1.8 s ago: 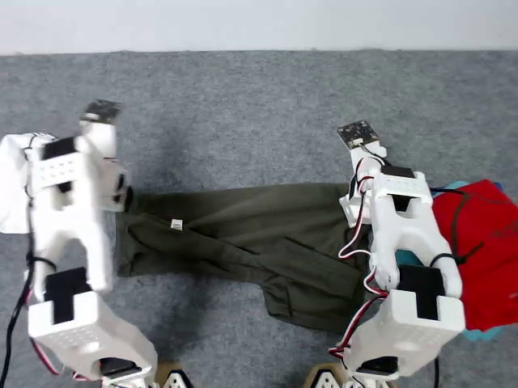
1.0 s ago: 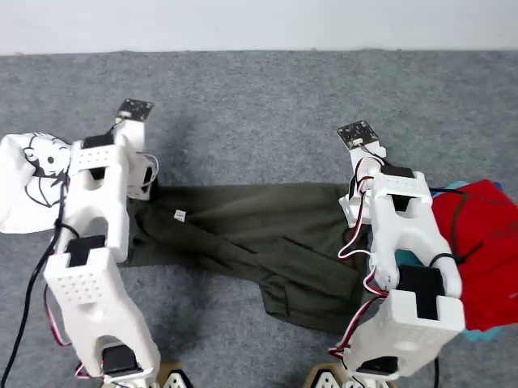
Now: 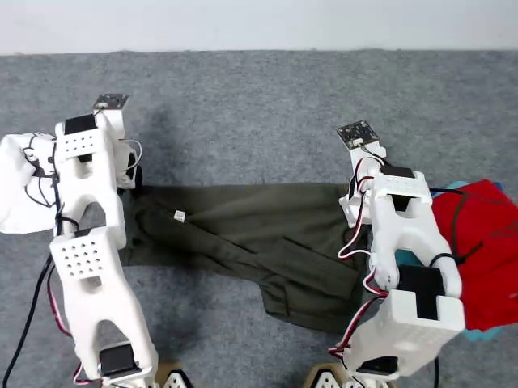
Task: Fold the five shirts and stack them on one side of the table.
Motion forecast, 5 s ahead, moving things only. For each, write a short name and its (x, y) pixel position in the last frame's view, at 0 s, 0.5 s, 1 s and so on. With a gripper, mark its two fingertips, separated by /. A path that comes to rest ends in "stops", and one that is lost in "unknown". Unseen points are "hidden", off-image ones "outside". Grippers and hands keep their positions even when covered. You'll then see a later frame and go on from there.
dark green T-shirt: (263, 240) (261, 236) (260, 234) (261, 234) (261, 234) (261, 232) (259, 227) (261, 232) stops
left gripper: (138, 196)/(129, 196) (130, 179)/(122, 180) (128, 169)/(118, 171) (142, 188)/(128, 189) (154, 203)/(138, 204) (152, 207)/(145, 207) stops
right gripper: (362, 226)/(367, 224) (351, 228)/(360, 223) (341, 238)/(351, 230) (333, 281)/(339, 268) (327, 315)/(328, 300) (323, 302)/(324, 296) (315, 277)/(318, 270) (322, 296)/(327, 283) (325, 290)/(329, 280) (327, 278)/(331, 272) (332, 267)/(336, 259)

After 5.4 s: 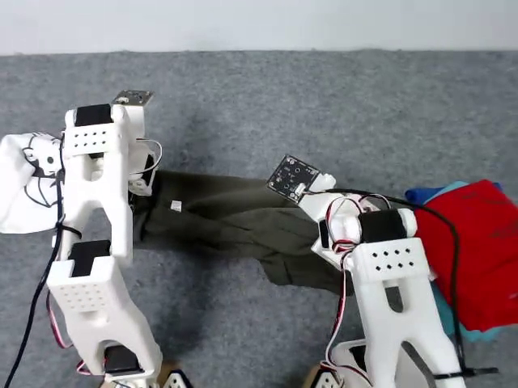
dark green T-shirt: (259, 226) (257, 226) (255, 227) (254, 227) (253, 228) (253, 228) (248, 226) (247, 229) (247, 233) (246, 236) (246, 238)
left gripper: (151, 204)/(134, 204) (149, 207)/(137, 207) (147, 210)/(140, 210) (146, 212)/(141, 212) stops
right gripper: (333, 251)/(338, 245) (333, 254)/(337, 249) (333, 258)/(337, 252) (325, 276)/(331, 267) (312, 303)/(321, 289) (319, 301)/(323, 295) (313, 259)/(316, 254) (302, 279)/(305, 273) (291, 298)/(293, 292) (280, 317)/(282, 310) (274, 328)/(274, 322)

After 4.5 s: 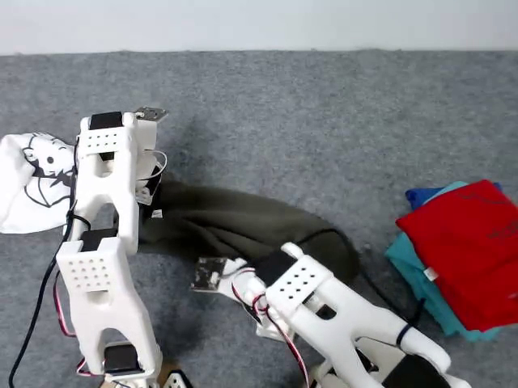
dark green T-shirt: (246, 236) (246, 238) (246, 239) (243, 237) (239, 235) (245, 224) (244, 212) (136, 250) (151, 295) (153, 304) (152, 303)
left gripper: (146, 214)/(141, 214) (146, 214)/(141, 214) (146, 214)/(141, 214) (144, 206)/(139, 206) (138, 192)/(133, 192) (119, 179)/(113, 178) (88, 167)/(81, 166) (21, 160)/(13, 160) (75, 122)/(68, 120) (62, 154)/(53, 154) (32, 204)/(20, 207)
right gripper: (280, 317)/(282, 310) (274, 328)/(274, 322) (280, 329)/(280, 323) (285, 312)/(286, 306) (288, 278)/(290, 272) (322, 201)/(326, 195) (410, 129)/(418, 126) (462, 136)/(473, 134) (357, 213)/(367, 204) (297, 255)/(304, 242) (248, 288)/(252, 273)

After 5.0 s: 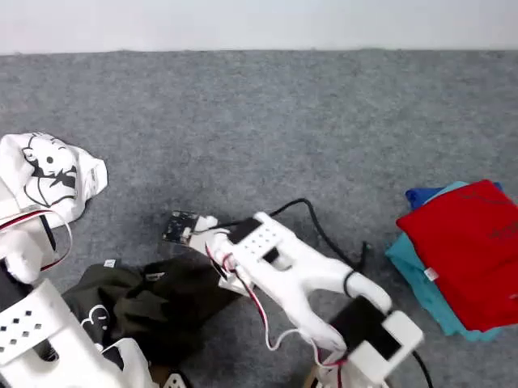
dark green T-shirt: (152, 303) (177, 293) (203, 283) (218, 277) (218, 277) (218, 278) (219, 278) (224, 273) (229, 268) stops
right gripper: (248, 288)/(252, 273) (298, 273)/(302, 263) (348, 257)/(353, 252) (349, 255)/(356, 250) (287, 267)/(299, 255) (272, 256)/(283, 246) (270, 267)/(275, 262) (284, 255)/(289, 251) (299, 243)/(304, 239) (305, 243)/(311, 239) (304, 250)/(311, 245)

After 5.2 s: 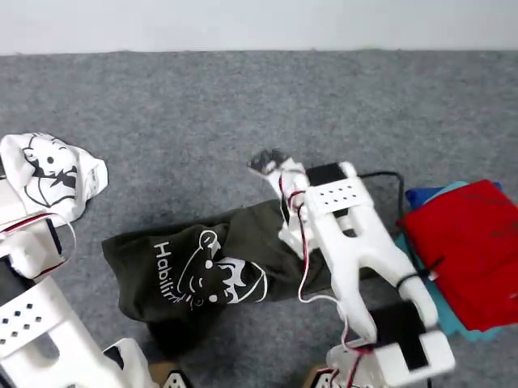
dark green T-shirt: (231, 266) (235, 268) (235, 268) (235, 269) (234, 270) (233, 256) (242, 221) (258, 219) (271, 271) (263, 215) (262, 190)
left gripper: (36, 207)/(23, 210) (87, 198)/(71, 200) (125, 226)/(105, 226) (134, 233)/(115, 234) (139, 238)/(123, 239) (133, 214)/(128, 214) (118, 165)/(111, 165) (67, 167)/(58, 167) (12, 221)/(3, 222) (65, 128)/(55, 126) (126, 92)/(119, 91)
right gripper: (303, 253)/(311, 247) (313, 253)/(318, 247) (313, 255)/(318, 249) (313, 257)/(318, 252) (312, 259)/(317, 254) (311, 233)/(316, 227) (341, 178)/(348, 173) (417, 181)/(427, 178) (482, 245)/(497, 247) (462, 120)/(474, 114) (396, 84)/(403, 81)

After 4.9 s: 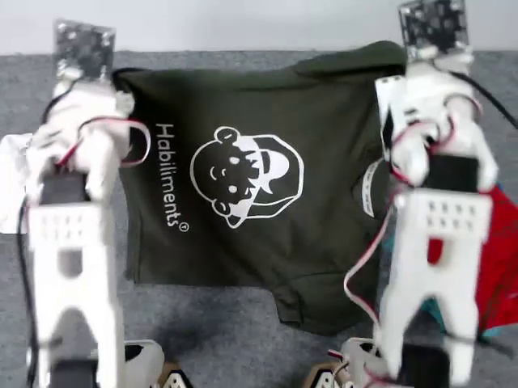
dark green T-shirt: (261, 184) (267, 214) (262, 229) (257, 244) (257, 246) (258, 247) (259, 247) (260, 247) (265, 247) (271, 246) (269, 244)
left gripper: (120, 79)/(113, 79) (149, 141)/(143, 140) (147, 190)/(142, 188) (146, 239)/(141, 237) (145, 252)/(134, 248) (149, 251)/(134, 248) (158, 231)/(146, 228) (168, 211)/(159, 208) (163, 207)/(155, 205) (154, 201)/(146, 200) (154, 182)/(140, 180)
right gripper: (401, 71)/(409, 69) (375, 133)/(381, 131) (366, 208)/(372, 205) (357, 283)/(363, 278) (356, 296)/(362, 290) (355, 291)/(361, 286) (354, 260)/(360, 256) (353, 230)/(360, 227) (367, 217)/(374, 215) (382, 212)/(388, 209) (379, 216)/(389, 212)

